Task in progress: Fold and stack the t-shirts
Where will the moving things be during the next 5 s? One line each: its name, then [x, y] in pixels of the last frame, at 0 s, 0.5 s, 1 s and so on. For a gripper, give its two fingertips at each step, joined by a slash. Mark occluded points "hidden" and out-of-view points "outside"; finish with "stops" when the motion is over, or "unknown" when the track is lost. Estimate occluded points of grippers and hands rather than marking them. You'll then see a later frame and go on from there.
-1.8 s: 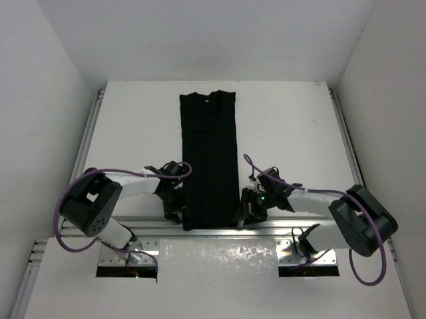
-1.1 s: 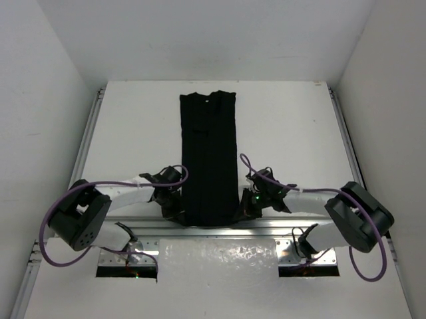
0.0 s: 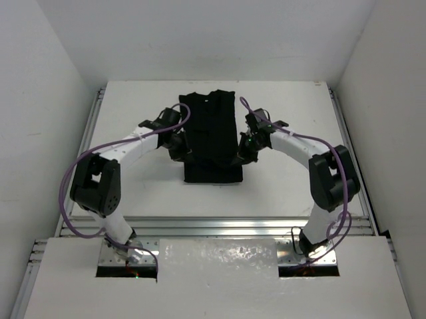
black t-shirt: [211, 139] [210, 137] [210, 135] [210, 134] [210, 134] [209, 132] [208, 130] [208, 130] [208, 130] [207, 132] [205, 137]
robot's left gripper: [194, 161]/[194, 161] [192, 156]/[192, 156] [191, 152]/[191, 152] [185, 139]/[191, 131] [201, 135]/[201, 135] [194, 150]/[194, 150] [183, 149]/[193, 143] [184, 187]/[192, 182] [186, 178]/[196, 171] [192, 169]/[196, 166] [190, 177]/[191, 177]
robot's right gripper: [233, 164]/[233, 164] [229, 148]/[229, 148] [226, 143]/[230, 145] [227, 119]/[231, 125] [223, 147]/[223, 147] [226, 141]/[226, 141] [229, 134]/[234, 141] [243, 155]/[252, 162] [238, 163]/[245, 169] [238, 163]/[243, 167] [240, 169]/[240, 169]

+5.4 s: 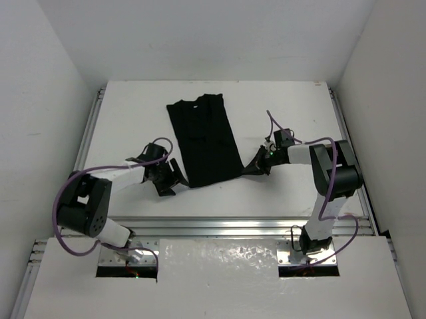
black t-shirt: [206, 142] [206, 142] [206, 143] [205, 146] [205, 145] [206, 137] [209, 135] [211, 132] [212, 126] [210, 125] [207, 123]
robot's left gripper: [177, 193]/[188, 186] [192, 190]/[197, 186] [195, 188]/[201, 183] [191, 188]/[191, 188] [186, 190]/[186, 190] [186, 158]/[187, 158] [192, 153]/[192, 152] [193, 141]/[193, 141] [190, 127]/[190, 126] [184, 123]/[184, 123] [176, 121]/[181, 106]
robot's right gripper: [242, 173]/[242, 173] [243, 174]/[243, 174] [243, 174]/[243, 174] [242, 173]/[242, 173] [243, 180]/[243, 180] [242, 147]/[242, 147] [240, 136]/[240, 136] [233, 112]/[233, 112] [225, 94]/[225, 94] [217, 92]/[219, 101] [228, 83]/[237, 93]

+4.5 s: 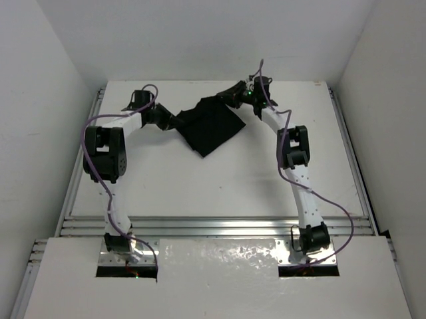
black t-shirt: [210, 125] [208, 123] [207, 122] [208, 124] [210, 154] [213, 165] stops
robot's left gripper: [184, 123]/[185, 123] [176, 123]/[181, 109] [175, 107]/[185, 93] [195, 123]/[207, 112] [193, 153]/[207, 143] [183, 137]/[200, 130] [179, 131]/[190, 126] [185, 135]/[192, 133] [187, 142]/[195, 140] [192, 142]/[195, 141] [194, 139]/[194, 139]
robot's right gripper: [217, 93]/[218, 97] [228, 82]/[236, 92] [210, 130]/[210, 130] [219, 119]/[219, 119] [223, 166]/[223, 166] [223, 153]/[233, 157] [228, 148]/[237, 147] [230, 153]/[232, 153] stops

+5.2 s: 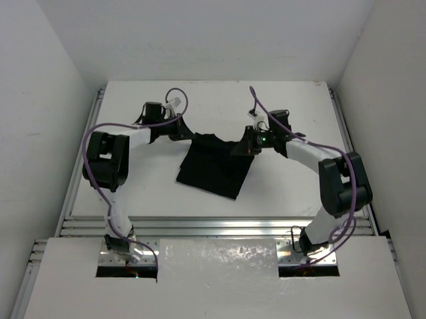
black t-shirt: [216, 166] [216, 166] [219, 163] [220, 160] [221, 155] [221, 152] [220, 150] [218, 147] [219, 155] [220, 158] [221, 161]
robot's left gripper: [197, 137]/[197, 137] [203, 130]/[203, 130] [209, 132]/[209, 132] [210, 129]/[210, 129] [209, 121]/[209, 121] [193, 121]/[205, 115] [219, 114]/[219, 114] [205, 129]/[205, 129] [190, 131]/[190, 131] [204, 175]/[204, 175] [199, 185]/[199, 185]
robot's right gripper: [232, 153]/[232, 153] [237, 157]/[237, 157] [242, 150]/[242, 150] [249, 148]/[249, 148] [248, 145]/[248, 145] [245, 127]/[256, 131] [240, 142]/[240, 142] [233, 137]/[233, 137] [237, 152]/[237, 152] [232, 159]/[232, 159] [235, 182]/[235, 182]

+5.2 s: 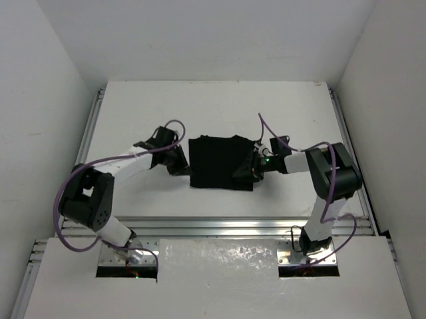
robot's left gripper: [192, 173]/[192, 173] [195, 150]/[195, 150] [190, 146]/[190, 146] [194, 142]/[194, 142] [208, 142]/[208, 142] [191, 146]/[191, 145] [189, 138]/[189, 138] [190, 150]/[190, 150] [199, 148]/[199, 148] [185, 145]/[186, 145] [193, 137]/[194, 135]
robot's right gripper: [234, 176]/[236, 179] [241, 154]/[252, 159] [250, 156]/[258, 158] [244, 147]/[251, 148] [235, 146]/[243, 148] [238, 146]/[250, 148] [237, 145]/[249, 148] [236, 143]/[247, 146] [229, 146]/[240, 148] stops

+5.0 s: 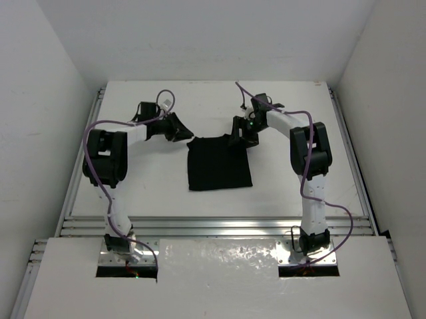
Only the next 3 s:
robot's left gripper: [193, 137]/[194, 135] [196, 146]/[199, 143] [195, 141]/[196, 140] [192, 141]/[194, 140] [176, 136]/[179, 135] [130, 119]/[145, 109] [102, 163]/[124, 148]
robot's right gripper: [229, 146]/[240, 148] [228, 146]/[240, 148] [229, 147]/[239, 149] [231, 149]/[239, 151] [238, 140]/[251, 144] [268, 129]/[292, 131] [299, 170]/[327, 171]

